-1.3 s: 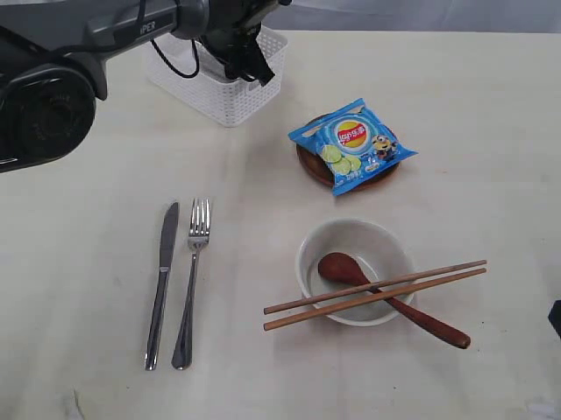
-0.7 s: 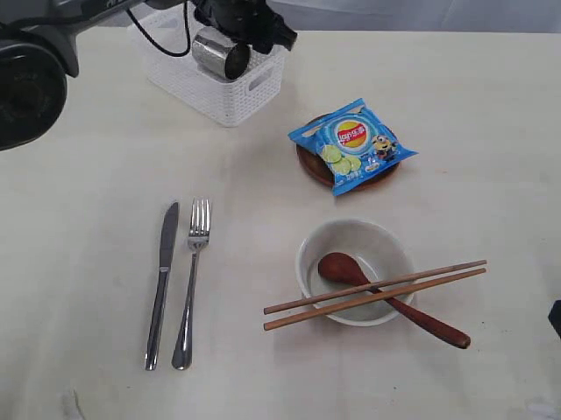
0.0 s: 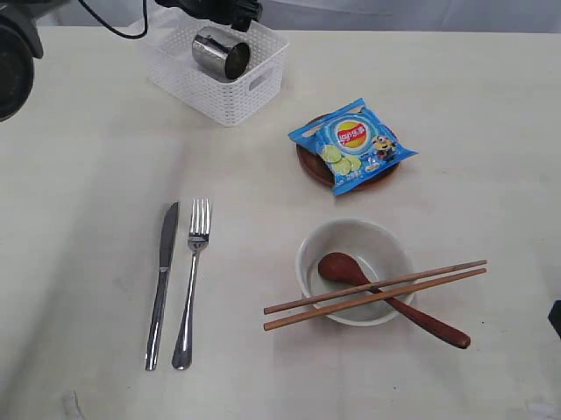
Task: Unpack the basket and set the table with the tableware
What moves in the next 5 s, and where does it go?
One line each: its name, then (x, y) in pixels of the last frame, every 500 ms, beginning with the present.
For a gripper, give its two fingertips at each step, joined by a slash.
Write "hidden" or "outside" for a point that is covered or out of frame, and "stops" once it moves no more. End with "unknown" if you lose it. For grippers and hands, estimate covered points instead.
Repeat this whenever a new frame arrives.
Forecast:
stainless steel cup: (221, 54) (221, 54) (221, 54) (221, 55) (224, 59) (242, 46) (234, 33) (210, 39) (200, 56) (182, 92) (210, 122)
robot's left gripper: (194, 5)/(248, 24) (190, 23)/(248, 44) (201, 29)/(254, 58) (200, 46)/(252, 72) (202, 56)/(241, 76) (205, 14)/(251, 21) (210, 8)/(212, 7) (182, 7)/(185, 6) (168, 11)/(171, 11) (147, 78)/(150, 79) (191, 110)/(194, 111)

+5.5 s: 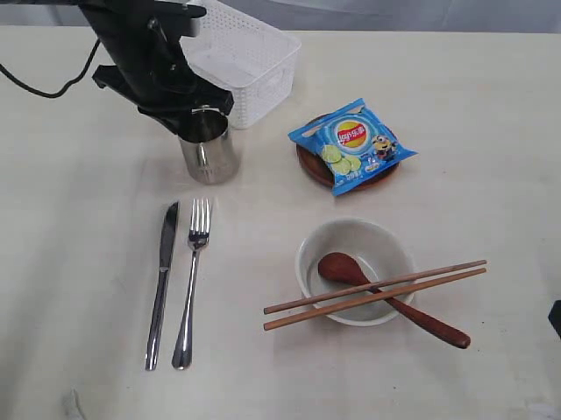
robot's left gripper: (187, 130)/(190, 130) (191, 117)/(200, 119) (175, 109)/(215, 118) (163, 40)/(163, 40) outside outside stops

